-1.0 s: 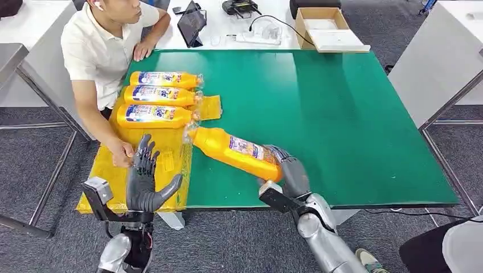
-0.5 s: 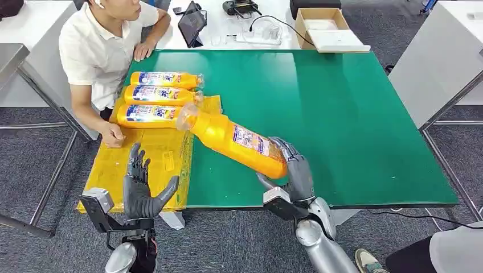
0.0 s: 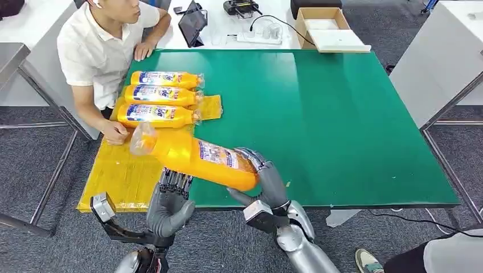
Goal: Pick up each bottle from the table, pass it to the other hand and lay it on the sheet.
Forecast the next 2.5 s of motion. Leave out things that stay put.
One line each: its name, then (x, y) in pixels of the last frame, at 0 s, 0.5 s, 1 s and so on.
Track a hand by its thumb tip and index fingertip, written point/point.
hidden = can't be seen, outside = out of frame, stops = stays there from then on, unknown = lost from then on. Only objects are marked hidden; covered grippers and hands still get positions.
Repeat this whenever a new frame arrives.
orange detergent bottle: (196, 158) (177, 168) (158, 178) (153, 179) (153, 188) (151, 198)
left robot hand: (192, 203)/(191, 173) (188, 198)/(187, 166) (184, 193)/(183, 160) (183, 192)/(182, 159) (180, 207)/(186, 173) (178, 221)/(183, 186)
right robot hand: (228, 189)/(235, 150) (212, 200)/(217, 160) (196, 211)/(198, 169) (192, 213)/(193, 171) (193, 241)/(198, 177) (224, 255)/(216, 198)

